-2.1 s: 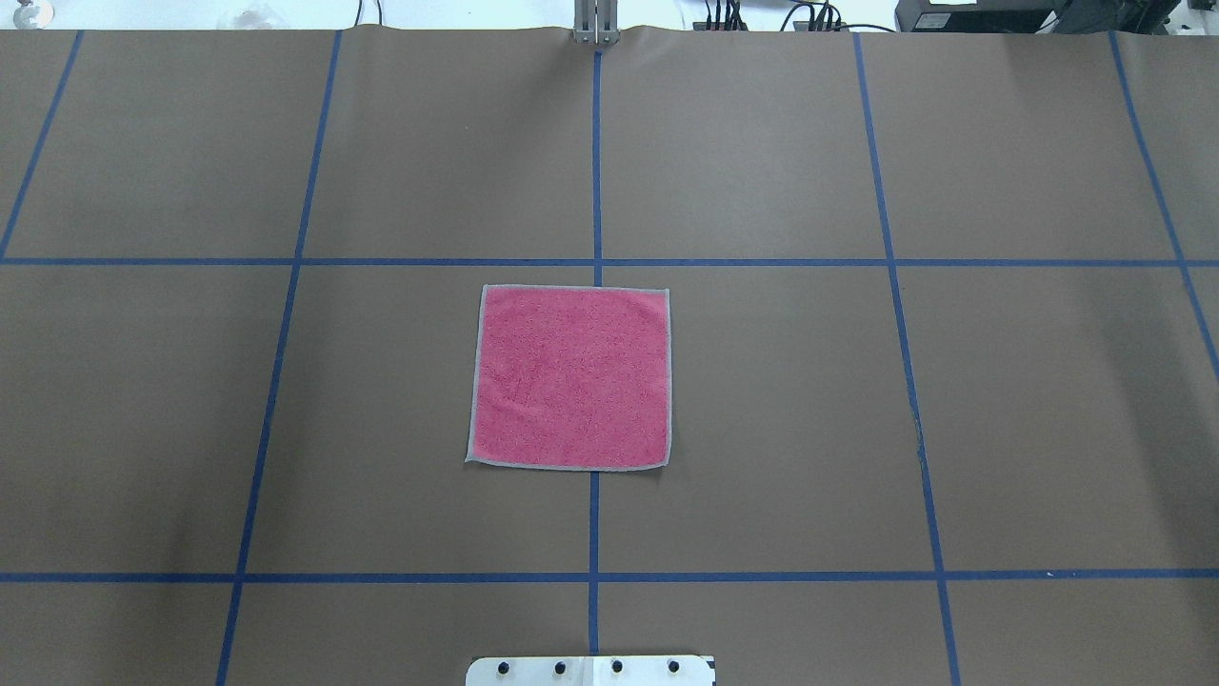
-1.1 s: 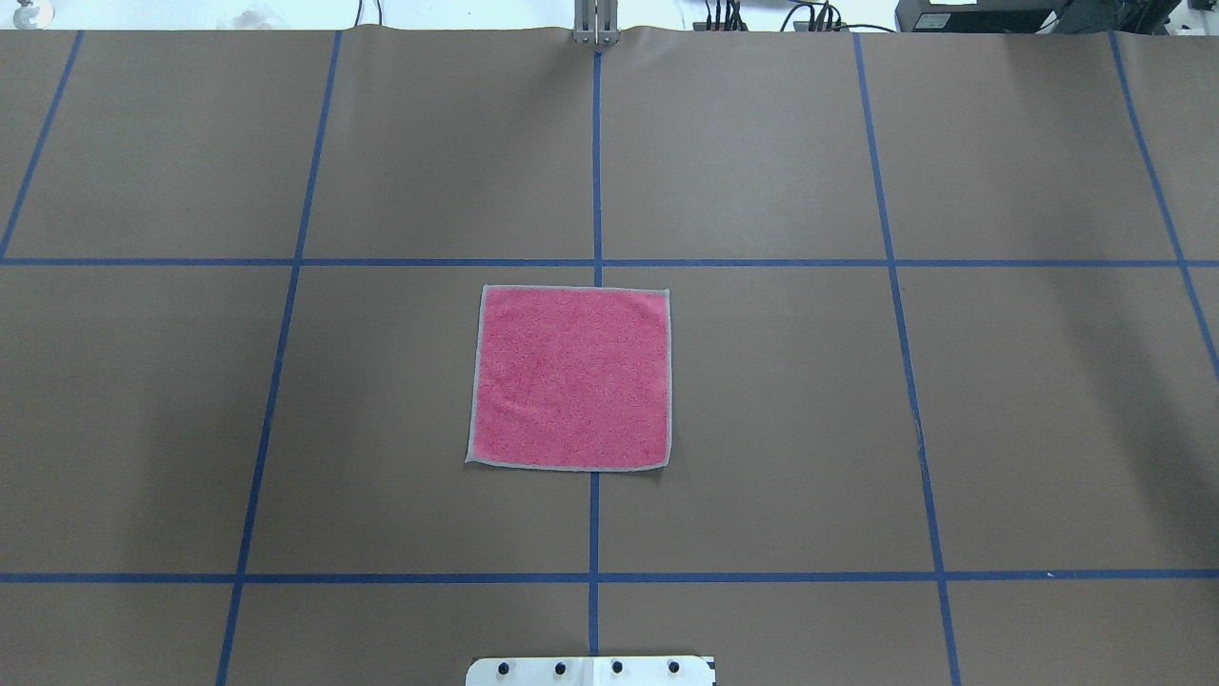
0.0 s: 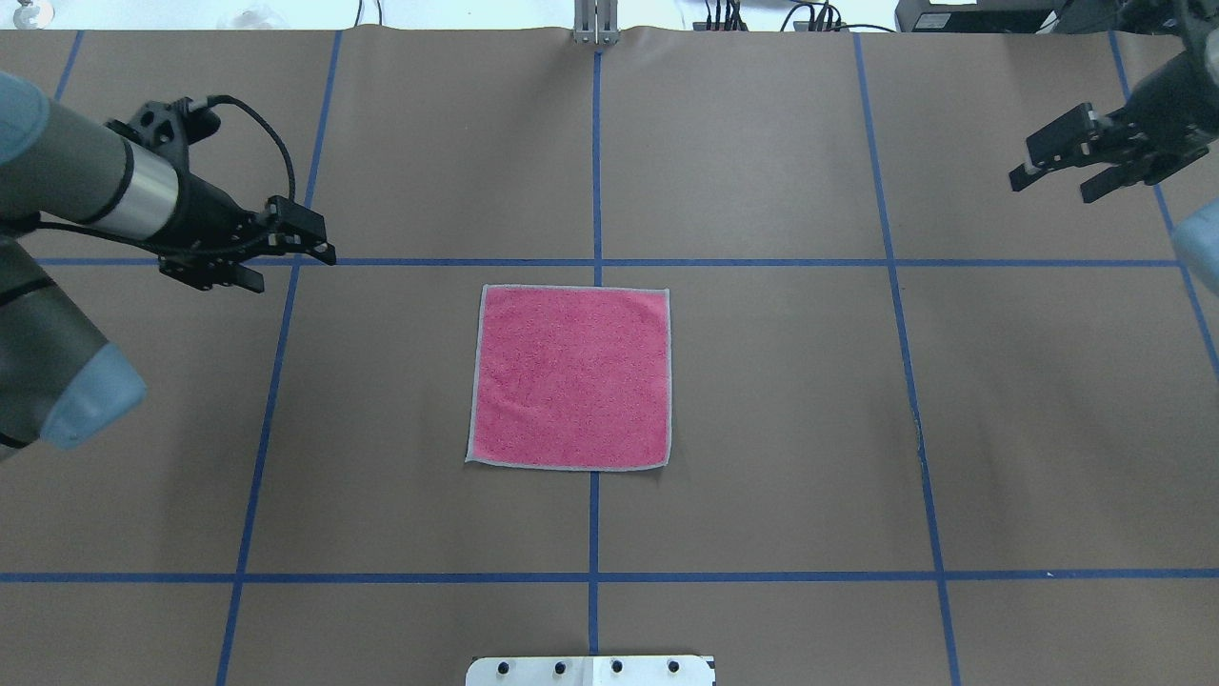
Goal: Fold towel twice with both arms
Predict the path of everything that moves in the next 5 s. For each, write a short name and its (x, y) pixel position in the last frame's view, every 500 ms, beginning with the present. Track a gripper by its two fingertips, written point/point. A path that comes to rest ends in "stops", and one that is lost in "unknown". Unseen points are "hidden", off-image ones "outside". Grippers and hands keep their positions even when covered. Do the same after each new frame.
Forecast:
robot's left gripper: (260, 280)/(327, 256) (361, 363)/(423, 329) (440, 437)/(502, 406) (461, 451)/(518, 423) (462, 456)/(517, 430) (466, 458)/(515, 435) (485, 454)/(504, 445) (502, 449)/(502, 449) (516, 445)/(516, 445) stops
robot's right gripper: (1023, 185)/(1090, 194) (903, 231)/(968, 251) (845, 263)/(910, 282) (812, 276)/(879, 295) (803, 279)/(870, 297) (802, 278)/(868, 297) (801, 278)/(868, 297) (777, 285)/(845, 308) (681, 352)/(751, 376) (643, 423)/(712, 443) (641, 437)/(706, 457)

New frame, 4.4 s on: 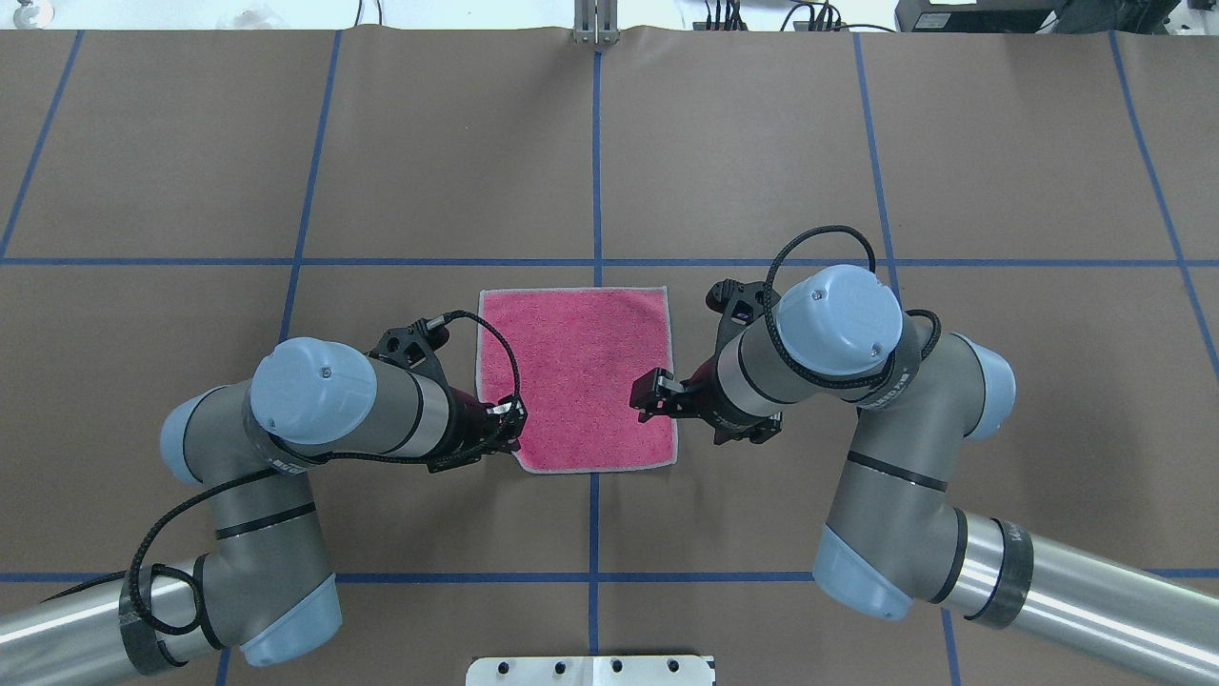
pink and grey towel: (577, 379) (577, 379) (577, 379) (577, 379) (577, 378) (577, 368) (576, 349) (575, 338) stops
robot's left gripper: (516, 445)/(516, 444) (514, 445)/(515, 445) (514, 444)/(514, 444) (512, 444)/(513, 444) (514, 444)/(514, 444) (509, 421)/(509, 421) (512, 381)/(512, 381) (510, 350)/(510, 350) (488, 329)/(488, 328) (499, 317)/(499, 317) (496, 315)/(496, 315)
robot's right gripper: (646, 412)/(716, 433) (642, 437)/(708, 456) (640, 440)/(702, 459) (651, 449)/(689, 460) (668, 456)/(669, 456) (669, 434)/(670, 435) (661, 380)/(662, 380) (667, 348)/(668, 348) (649, 317)/(650, 317) (658, 302)/(658, 303) (653, 299)/(654, 299)

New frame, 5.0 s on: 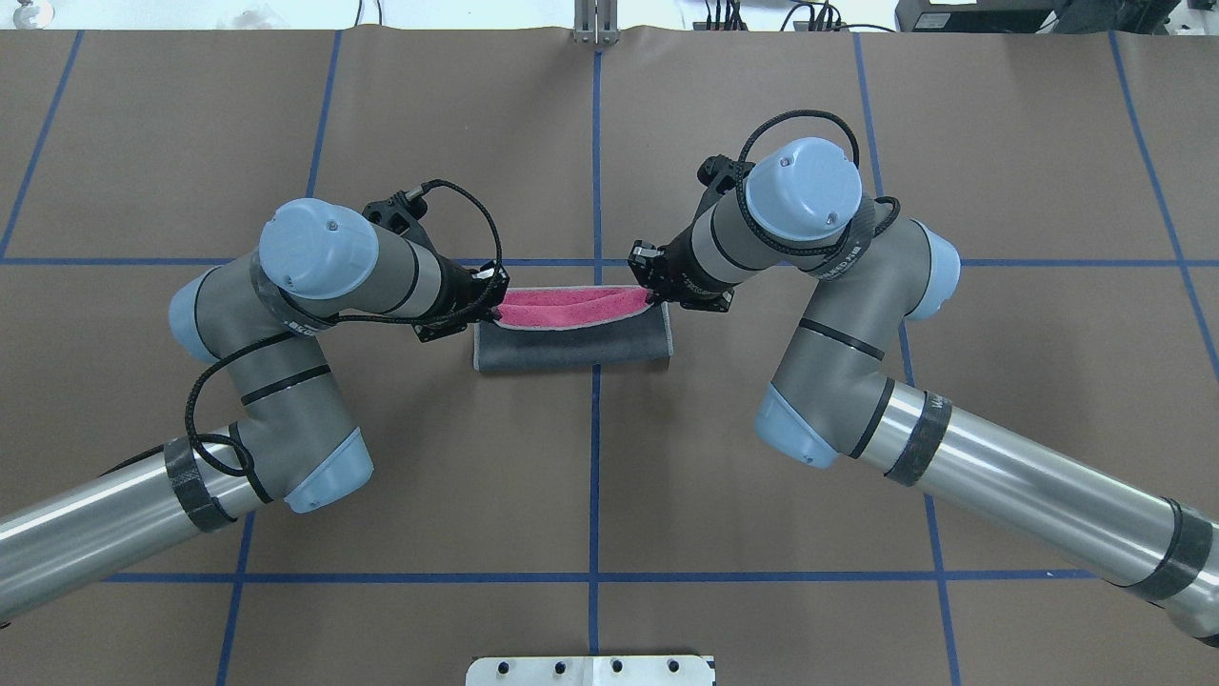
robot's left gripper: (497, 315)/(497, 315) (493, 313)/(493, 313) (492, 310)/(492, 309) (486, 311)/(499, 301) (465, 317)/(513, 281) (480, 318)/(531, 277) (495, 321)/(546, 281) (521, 312)/(574, 271) (555, 295)/(606, 254) (562, 286)/(612, 245) (548, 243)/(599, 200)
robot's right gripper: (653, 299)/(654, 299) (657, 300)/(658, 300) (659, 299)/(660, 300) (649, 291)/(663, 298) (639, 262)/(695, 293) (676, 229)/(736, 262) (719, 207)/(780, 239) (744, 199)/(804, 231) (760, 196)/(820, 227) (765, 195)/(825, 226) (736, 232)/(795, 266)

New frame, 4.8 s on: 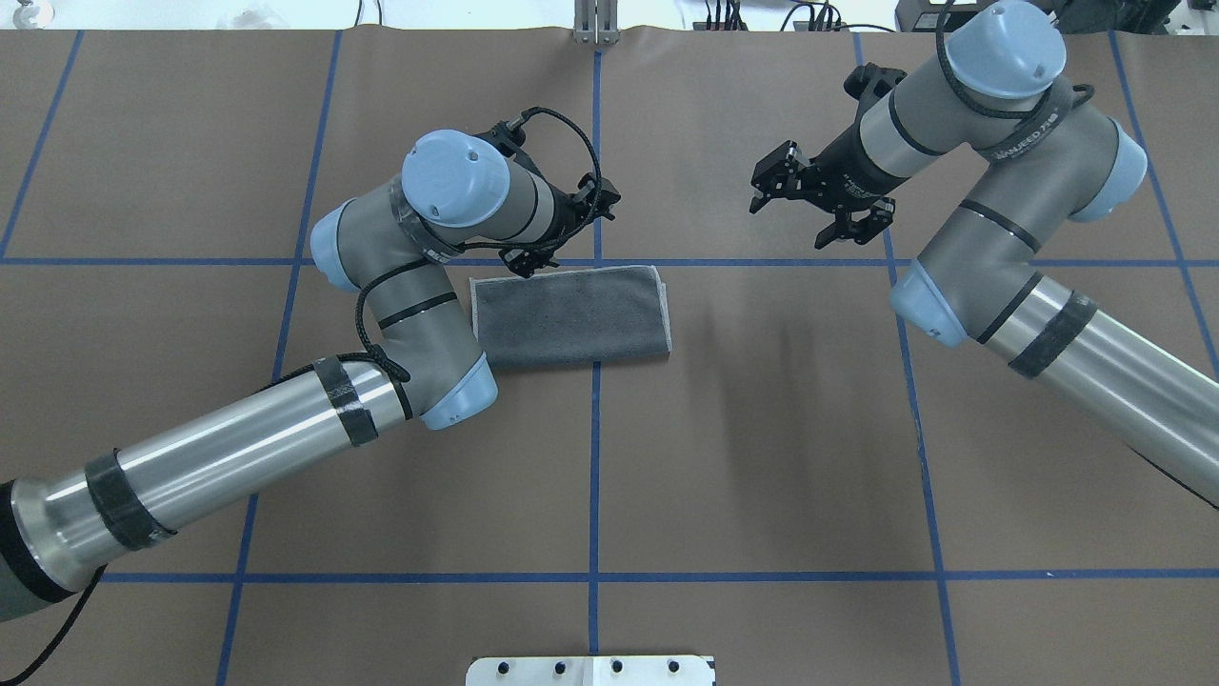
pink and grey towel: (570, 318) (570, 318) (570, 318) (570, 318) (570, 318) (570, 318) (572, 320) (574, 339) (559, 414) (545, 423) (531, 433)
robot's left gripper: (558, 260)/(608, 217) (524, 222)/(576, 180) (476, 220)/(528, 179) (469, 218)/(521, 177) (468, 218)/(521, 177) (468, 218)/(520, 177) (468, 217)/(521, 176) (463, 218)/(515, 178) (444, 228)/(495, 189) (436, 233)/(486, 194) (436, 233)/(486, 194)
robot's right gripper: (755, 210)/(815, 242) (693, 263)/(751, 300) (644, 288)/(700, 327) (627, 317)/(684, 353) (634, 321)/(689, 355) (644, 327)/(675, 347) (657, 335)/(658, 335) (651, 364)/(652, 365) (569, 474)/(570, 475) (508, 482)/(510, 483) (489, 476)/(491, 477)

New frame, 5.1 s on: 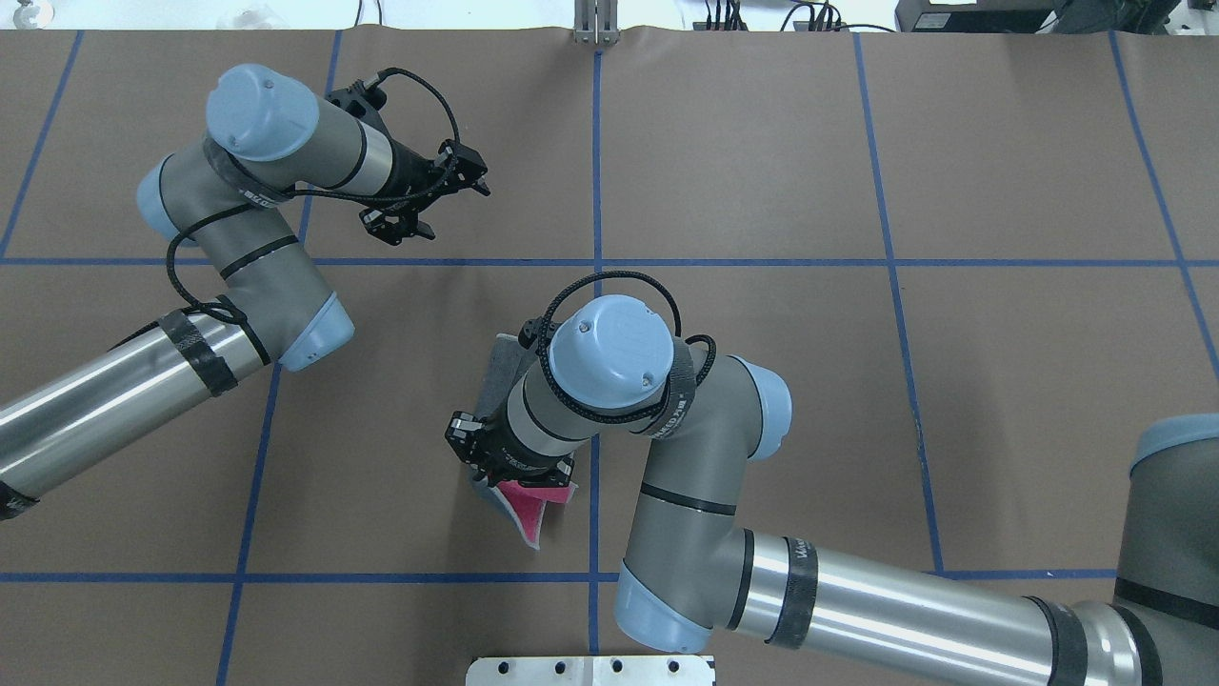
robot's left gripper: (435, 233)/(486, 193) (432, 226)/(482, 186) (393, 208)/(443, 164) (348, 267)/(400, 224) (377, 420)/(432, 380) (420, 527)/(482, 492) (432, 543)/(491, 512) (441, 543)/(486, 519) (447, 544)/(486, 524) (478, 535)/(484, 532) (520, 523)/(521, 522)
robot's right gripper: (483, 473)/(490, 476) (449, 442)/(507, 467) (548, 358)/(620, 393) (647, 274)/(714, 307) (682, 257)/(747, 287) stops

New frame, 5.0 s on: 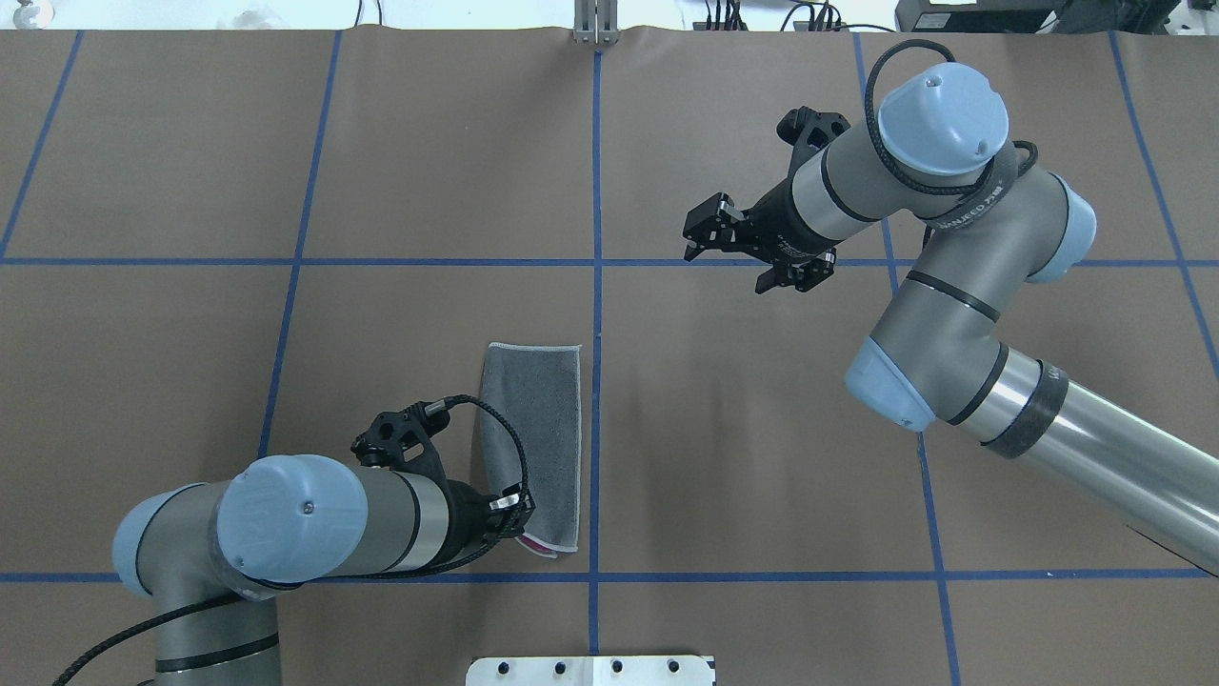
pink and grey towel: (530, 448) (533, 414) (529, 394) (527, 384) (522, 372) (510, 357) (503, 347) stops
robot's left gripper: (516, 525)/(517, 525) (529, 452)/(530, 451) (536, 373)/(536, 372) (528, 337)/(528, 337) (512, 332)/(512, 331) (496, 314)/(497, 313) (469, 296)/(483, 284) (433, 296)/(484, 251) (462, 324)/(514, 275) (481, 341)/(532, 293) (476, 338)/(525, 292)

